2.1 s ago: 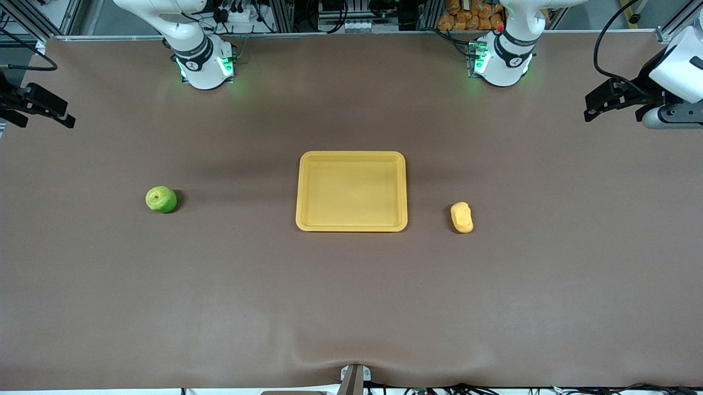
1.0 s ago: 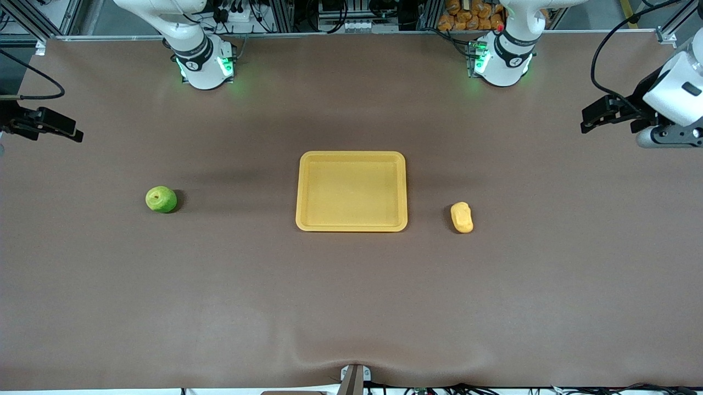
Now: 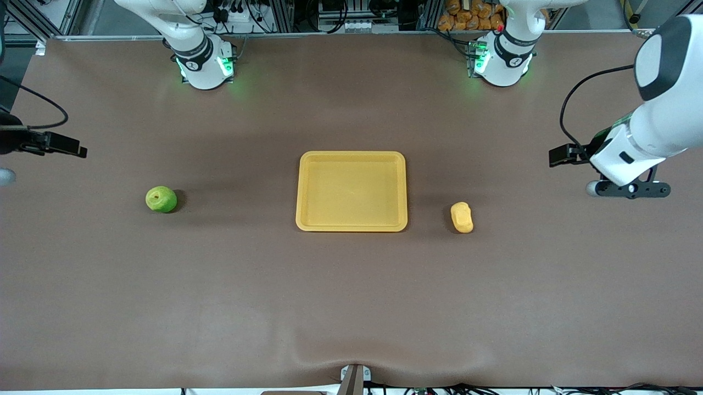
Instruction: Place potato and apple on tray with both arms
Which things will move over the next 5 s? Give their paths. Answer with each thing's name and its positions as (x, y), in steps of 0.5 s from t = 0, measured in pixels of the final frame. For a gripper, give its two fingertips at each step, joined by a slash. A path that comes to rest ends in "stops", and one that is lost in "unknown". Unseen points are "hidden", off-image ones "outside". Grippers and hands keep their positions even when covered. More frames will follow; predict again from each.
robot's left gripper: (555, 166)/(596, 167) (533, 180)/(570, 182) (517, 191)/(552, 193) (496, 204)/(529, 207) (473, 211)/(504, 209) (466, 217)/(494, 213) (460, 220)/(488, 214) (458, 222)/(482, 215) (454, 220)/(476, 214) stops
robot's right gripper: (47, 151)/(85, 153) (56, 165)/(92, 167) (68, 176)/(102, 178) (79, 182)/(112, 185) (90, 188)/(121, 191) (100, 193)/(131, 196) (109, 195)/(138, 197) (118, 198)/(147, 200) (125, 197)/(153, 199) (132, 200)/(159, 202) (139, 201)/(166, 203)

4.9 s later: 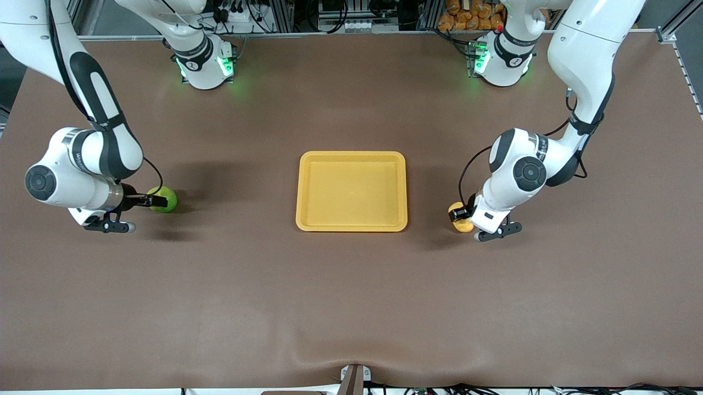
green apple: (161, 199) (161, 199) (161, 199) (160, 198) (155, 198) (153, 191) (158, 181) (185, 175) (216, 175) (246, 177) (275, 178)
yellow potato: (460, 217) (459, 217) (434, 214) hidden hidden hidden hidden (391, 199) stops
robot's left gripper: (456, 221)/(473, 216) (456, 221)/(469, 217) (429, 215)/(444, 213) (403, 204)/(419, 205) (389, 198)/(405, 200) (384, 198)/(399, 199) (382, 199)/(405, 200) (387, 207)/(417, 207) (447, 219)/(483, 217) (521, 215)/(562, 215) (563, 192)/(607, 187)
robot's right gripper: (137, 201)/(164, 203) (145, 200)/(171, 201) (147, 200)/(172, 202) (147, 199)/(170, 200) (139, 200)/(164, 199) (139, 194)/(166, 191) (142, 184)/(170, 179) (169, 178)/(197, 175) (197, 174)/(226, 173) (233, 174)/(262, 175) (260, 176)/(287, 179)

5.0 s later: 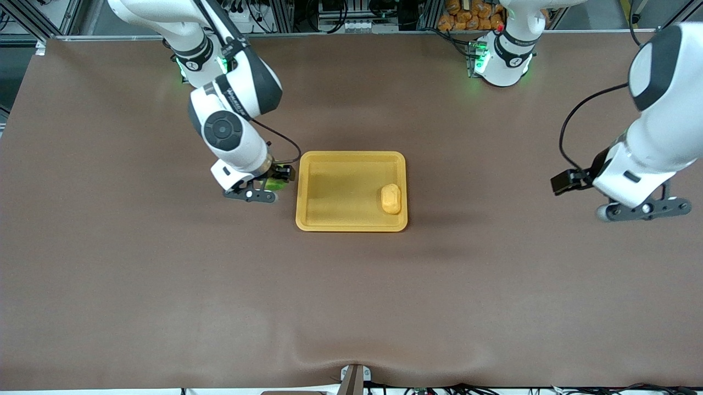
green apple: (275, 178) (294, 183) (309, 187) (314, 190) stops
robot's left gripper: (562, 194)/(606, 189) (596, 164)/(643, 157) (591, 135)/(639, 131) (593, 125)/(642, 121) stops
robot's right gripper: (258, 176)/(286, 179) (281, 180)/(307, 184) (296, 182)/(320, 188) (303, 186)/(327, 193) (302, 186)/(328, 194) (300, 188)/(326, 197) (289, 188)/(317, 199) (268, 193)/(298, 207) (233, 192)/(262, 211) (179, 180)/(209, 201) (134, 172)/(169, 189)

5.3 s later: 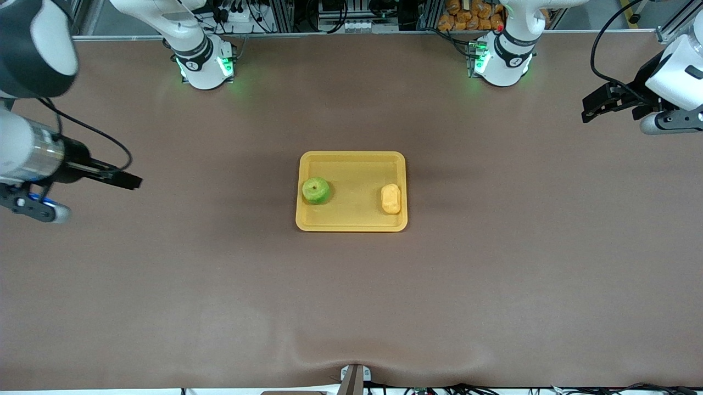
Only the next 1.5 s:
robot's right gripper: (101, 168)/(138, 182) (63, 154)/(103, 163) (44, 132)/(86, 139) (20, 130)/(64, 134)

